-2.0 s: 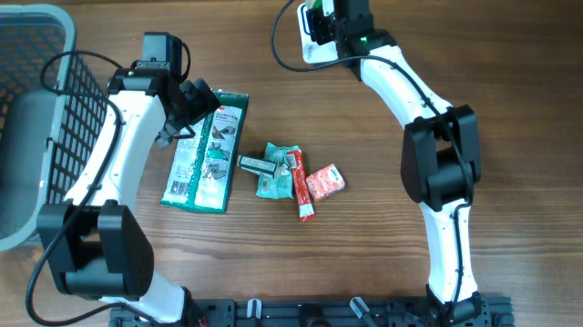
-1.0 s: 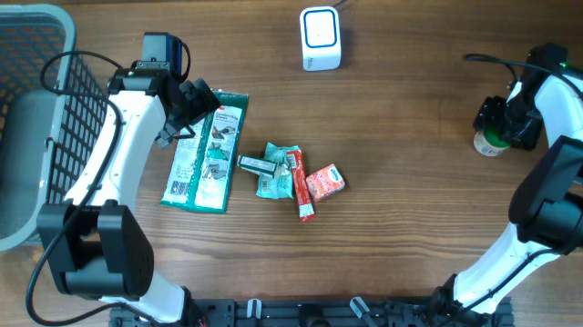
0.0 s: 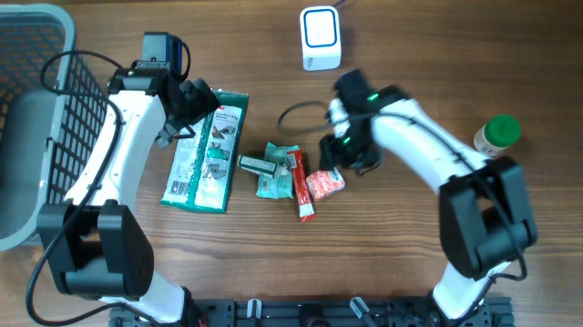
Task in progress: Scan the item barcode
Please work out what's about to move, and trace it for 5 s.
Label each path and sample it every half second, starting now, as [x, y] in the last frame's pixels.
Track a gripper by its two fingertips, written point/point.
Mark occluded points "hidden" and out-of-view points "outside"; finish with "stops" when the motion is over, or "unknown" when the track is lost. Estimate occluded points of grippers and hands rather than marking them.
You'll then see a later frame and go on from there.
pink tissue pack: [325, 182] [346, 178] [370, 173] [383, 168] [369, 158] [368, 159] [368, 160] [368, 160] [366, 158] [364, 156] [361, 150]
robot's right gripper: [322, 169]/[345, 166] [340, 172]/[367, 167] [389, 161]/[418, 166] [417, 180]/[418, 180] [369, 183]/[370, 183] [364, 146]/[381, 147] [373, 156]/[388, 156] [378, 156]/[389, 156] [373, 154]/[380, 154] [371, 154]/[376, 154] [373, 150]/[373, 150]

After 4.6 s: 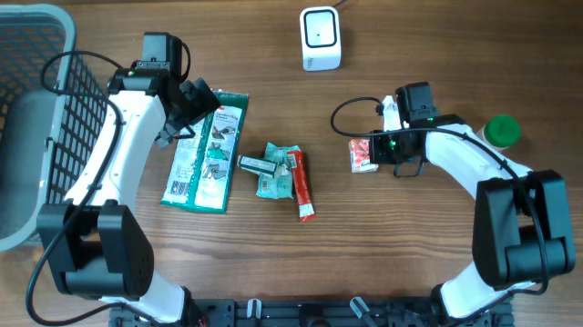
pink tissue pack: [363, 155] [361, 149] [363, 131] [368, 124] [369, 61] [318, 94] [317, 96] [328, 104] [332, 108] hidden hidden
robot's right gripper: [372, 154]/[373, 154] [372, 147]/[372, 147] [371, 129]/[371, 129] [383, 127]/[383, 127] [384, 62]/[385, 62] [340, 47]/[344, 45] [311, 90]/[331, 93] [337, 112]/[357, 117] [328, 100]/[349, 96] [321, 109]/[339, 101] [326, 108]/[332, 105]

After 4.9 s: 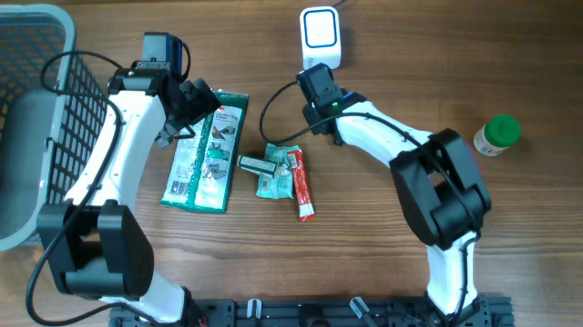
pink tissue pack: hidden [332, 38] [318, 29] [389, 110] [419, 141] [419, 140] [419, 140] [419, 140] hidden [419, 140] hidden
red stick sachet: [301, 185] [301, 185] [301, 185] [301, 185] [301, 185] [301, 185] [315, 179] [333, 171] [334, 170] [340, 165] [327, 121]
robot's right gripper: [320, 112]/[336, 105] [327, 43]/[328, 43] [311, 30]/[312, 30] [410, 114]/[418, 115] [330, 153]/[352, 147] [303, 207]/[319, 199] [324, 191]/[340, 181] [342, 175]/[360, 163] [349, 178]/[363, 168] [353, 177]/[353, 177] [346, 135]/[346, 134]

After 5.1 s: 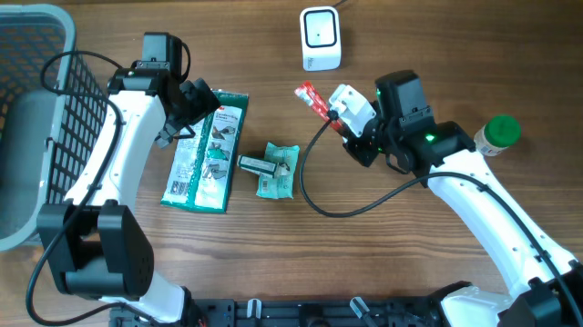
pink tissue pack: hidden hidden [419, 140] [419, 140] hidden hidden hidden hidden hidden [446, 144] [446, 144]
red stick sachet: [323, 111] [337, 21] [336, 41] [336, 43] [361, 30] [391, 57] [412, 115] [424, 145] stops
robot's right gripper: [340, 128]/[340, 128] [362, 39]/[362, 38] [360, 42]/[360, 41] [351, 38]/[351, 38] [369, 35]/[370, 34] [383, 113]/[384, 112] [416, 159]/[421, 160] [331, 126]/[367, 117] [248, 177]/[265, 145] [263, 182]/[272, 160] [267, 171]/[271, 162]

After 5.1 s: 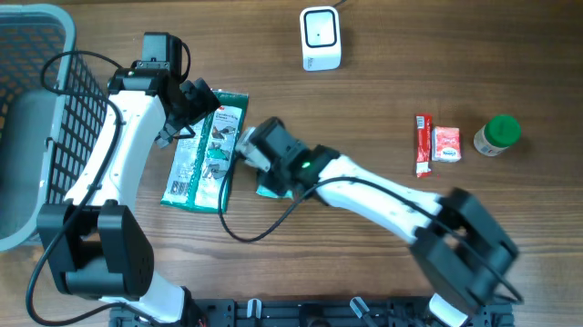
slim green and white box: hidden hidden [261, 163] [271, 158] [313, 135] [333, 132] [346, 119] [336, 50] [324, 13] [321, 19] [415, 78]
robot's right gripper: [265, 169]/[273, 158] [318, 148]/[336, 140] [254, 162]/[266, 134] [267, 166]/[269, 159] [324, 140]/[329, 138] [322, 137]/[321, 139] [352, 148]/[349, 140] [331, 29]/[336, 28] [315, 28]/[322, 24] [316, 29]/[323, 27] [421, 70]/[430, 71]

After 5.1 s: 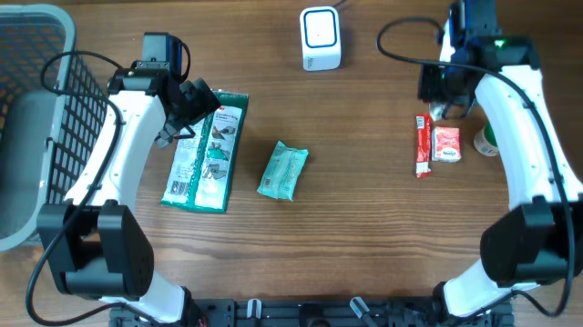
slim green and white box: [439, 93] [431, 110] [422, 127] [415, 141] stops
robot's left gripper: [174, 132]/[211, 108] [174, 132]/[211, 108] [174, 132]/[211, 108] [174, 132]/[211, 108] [242, 153]/[242, 153] [278, 184]/[278, 184] [270, 177]/[270, 177] [267, 193]/[267, 193] [255, 177]/[257, 177] [266, 183]/[268, 183] [264, 189]/[267, 188]
robot's right gripper: [427, 96]/[436, 97] [404, 141]/[428, 141] [315, 134]/[337, 133] [283, 147]/[312, 146] [299, 141]/[301, 141] [296, 155]/[297, 156] [290, 162]/[293, 163] [287, 198]/[291, 199] [274, 148]/[285, 147] [296, 139]/[314, 138] [292, 161]/[310, 162]

